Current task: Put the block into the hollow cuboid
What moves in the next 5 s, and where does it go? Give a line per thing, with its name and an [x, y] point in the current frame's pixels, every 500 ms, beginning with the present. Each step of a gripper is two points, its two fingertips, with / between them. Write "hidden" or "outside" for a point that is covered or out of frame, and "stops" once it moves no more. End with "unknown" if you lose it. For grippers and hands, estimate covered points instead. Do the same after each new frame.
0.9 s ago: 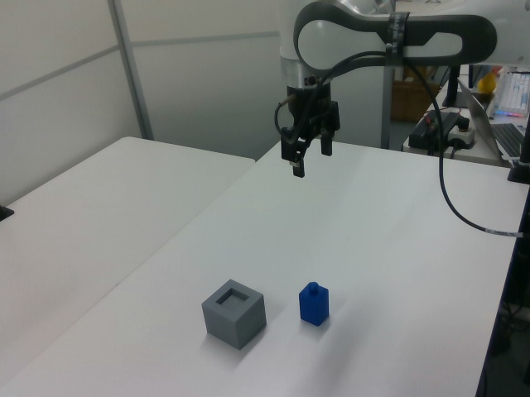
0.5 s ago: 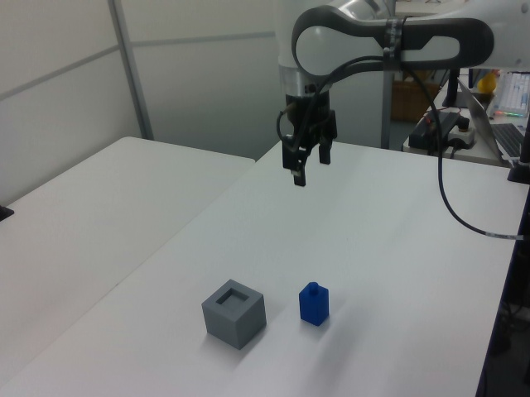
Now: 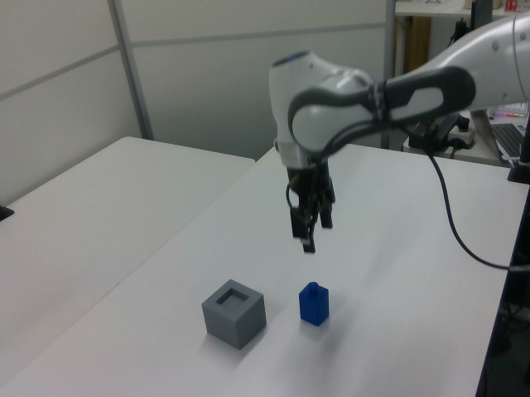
blue block: [314, 304] [314, 304] [314, 304] [312, 302] [289, 254] [256, 255] [238, 266] [233, 280] [234, 289] stops
gripper: [327, 228]/[311, 251] [334, 262]/[314, 286] [331, 281]/[309, 307] [325, 293]/[313, 308] [306, 252]/[296, 267] [267, 239]/[254, 253] [249, 255]/[233, 267] [244, 271]/[226, 284] [247, 279]/[230, 292] [249, 280]/[227, 298] [265, 233]/[237, 258]

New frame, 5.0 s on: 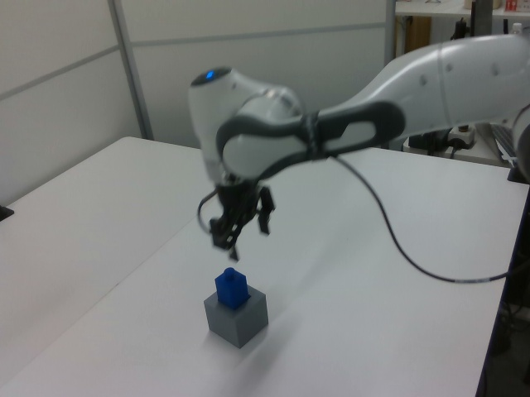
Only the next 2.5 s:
gripper: [265, 233]/[237, 258] [337, 147]/[312, 169] [347, 137]/[324, 158] [342, 139]/[319, 160] [338, 142]/[316, 163] [338, 142]/[316, 163]

